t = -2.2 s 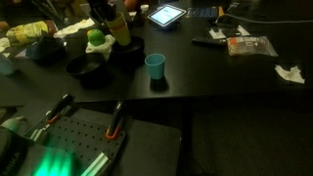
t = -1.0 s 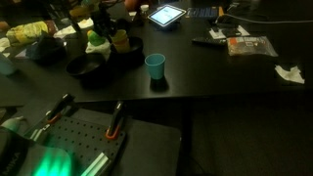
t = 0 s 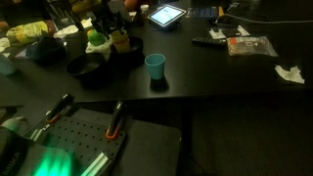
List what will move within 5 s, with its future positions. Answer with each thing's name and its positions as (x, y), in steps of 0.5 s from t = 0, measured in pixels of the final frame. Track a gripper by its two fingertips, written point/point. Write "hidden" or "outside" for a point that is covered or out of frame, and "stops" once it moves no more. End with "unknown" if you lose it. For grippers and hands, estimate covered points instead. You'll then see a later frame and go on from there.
orange cup: (121, 43) (123, 43) (124, 39) (122, 33) (112, 28) (94, 35) (83, 49) (81, 58) (84, 61) (86, 64) (86, 65)
yellow cup: (120, 40) (122, 40) (123, 36) (120, 28) (110, 23) (92, 29) (81, 44) (79, 53) (83, 56) (84, 60) (85, 61)
gripper: (123, 35)/(109, 38) (120, 38)/(115, 39) (117, 37)/(116, 37) (115, 29)/(114, 29) (103, 19)/(101, 19) (83, 26)/(81, 26) (71, 44)/(70, 44) (70, 52)/(68, 53) (75, 55)/(73, 56) (81, 55)/(73, 57) (87, 51)/(69, 55)

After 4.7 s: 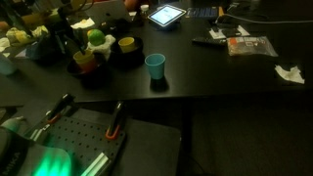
gripper: (83, 54)/(71, 57) (88, 51)/(69, 55) (86, 54)/(72, 57) (82, 57)/(79, 58) (82, 56)/(78, 57) (81, 53)/(78, 54) (82, 55)/(78, 56) (82, 56)/(80, 56) (84, 58)/(81, 58) (81, 53)/(78, 54) (81, 53)/(79, 53)

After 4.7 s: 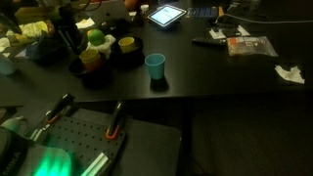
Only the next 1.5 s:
gripper: (80, 53)/(77, 53) (82, 52)/(79, 52) (88, 46)/(77, 46) (93, 30)/(76, 33)

